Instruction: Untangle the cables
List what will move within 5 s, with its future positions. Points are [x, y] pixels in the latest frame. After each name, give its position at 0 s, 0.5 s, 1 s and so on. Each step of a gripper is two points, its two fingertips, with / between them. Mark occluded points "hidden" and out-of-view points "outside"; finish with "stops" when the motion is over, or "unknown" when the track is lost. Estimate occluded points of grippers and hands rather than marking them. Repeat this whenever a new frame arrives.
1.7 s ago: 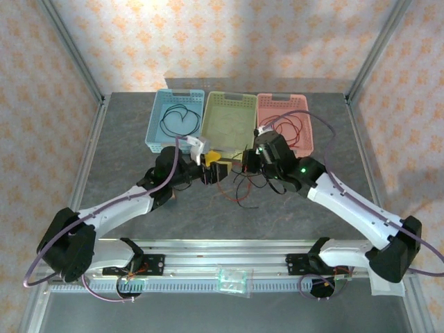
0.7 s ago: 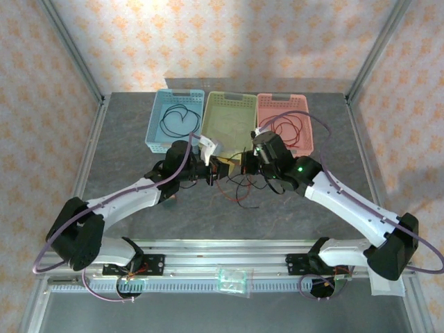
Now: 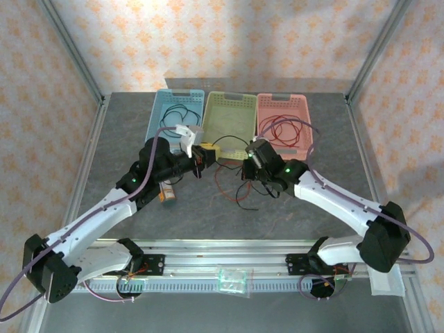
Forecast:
black cable: [230, 153] [211, 138] [191, 123] [176, 114] [173, 113] [174, 115] [175, 117] stops
black cable: [249, 189] [248, 193] [241, 197] [234, 198] [235, 194] [237, 195] [239, 196] [243, 195] [246, 193] [248, 186] [249, 181]
robot's left gripper: [220, 148]/[220, 149] [201, 137]/[201, 137] [179, 115]/[179, 115] [171, 105]/[171, 105] [166, 104]/[166, 104] [172, 97]/[173, 97] [168, 107]/[180, 105] [156, 110]/[178, 106] [177, 125]/[198, 127] [211, 157]/[226, 166] [228, 160]/[239, 169]
robot's right gripper: [248, 166]/[248, 166] [247, 175]/[247, 175] [238, 185]/[238, 185] [232, 181]/[232, 181] [243, 174]/[243, 174] [244, 177]/[244, 177] [248, 176]/[248, 176] [257, 175]/[257, 175] [258, 166]/[258, 166] [254, 145]/[254, 145] [248, 145]/[248, 145]

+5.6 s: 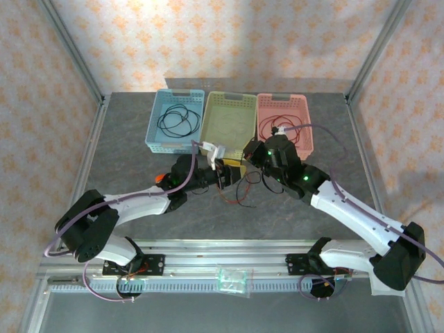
black cable: [247, 179] [243, 175] [238, 166] [233, 153] [231, 146] [215, 135] [189, 122] [173, 112] [169, 107] [169, 112] [173, 124]
robot's left gripper: [241, 164]/[246, 168] [244, 165]/[244, 165] [238, 153]/[238, 153] [232, 142]/[232, 142] [231, 136]/[231, 136] [218, 118]/[219, 118] [184, 97]/[184, 98] [177, 83]/[177, 83] [172, 76]/[172, 76] [179, 92]/[180, 92] [166, 108]/[188, 106]
robot's right gripper: [247, 146]/[247, 146] [246, 144]/[251, 147] [270, 149]/[288, 157] [244, 177]/[259, 181] [235, 176]/[250, 181] [244, 181]/[257, 185] [249, 182]/[261, 186] [250, 165]/[262, 169] [254, 159]/[267, 162] [260, 160]/[272, 163] [258, 168]/[269, 169]

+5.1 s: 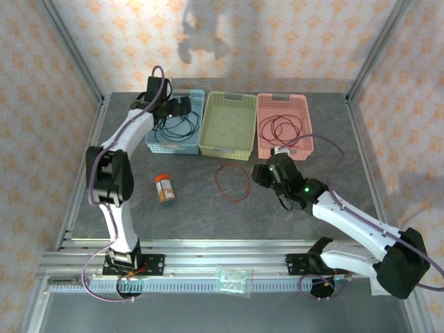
red cable: [232, 182] [232, 182] [232, 182] [232, 182] [236, 178] [256, 158] [275, 139] [291, 123] [286, 121] [282, 126] [282, 127]
robot's left gripper: [163, 107]/[185, 105] [157, 123]/[181, 121] [169, 168]/[189, 164] [175, 176]/[192, 170] [176, 174]/[193, 168] [180, 162]/[198, 158] [208, 149]/[228, 148] [227, 131]/[248, 132] [234, 126]/[254, 128] [228, 131]/[249, 133] [201, 136]/[224, 137]
robot's right gripper: [257, 169]/[268, 170] [239, 177]/[248, 177] [221, 187]/[228, 184] [215, 188]/[222, 185] [216, 189]/[221, 186] [230, 177]/[230, 177] [267, 144]/[267, 144] [291, 121]/[291, 121] [282, 107]/[282, 107] [273, 112]/[284, 114] [276, 113]/[300, 120]

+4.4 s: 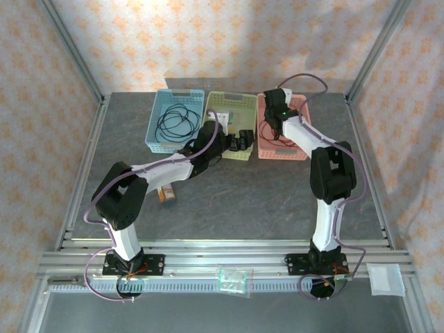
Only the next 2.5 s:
robot's left gripper: [230, 130]/[251, 131] [209, 134]/[232, 135] [155, 151]/[180, 147] [126, 159]/[153, 153] [124, 160]/[150, 156] [122, 154]/[147, 148]
robot's right gripper: [275, 112]/[283, 114] [273, 111]/[297, 117] [287, 139]/[310, 148] [301, 151]/[325, 160] [306, 150]/[330, 159] [306, 149]/[329, 157]

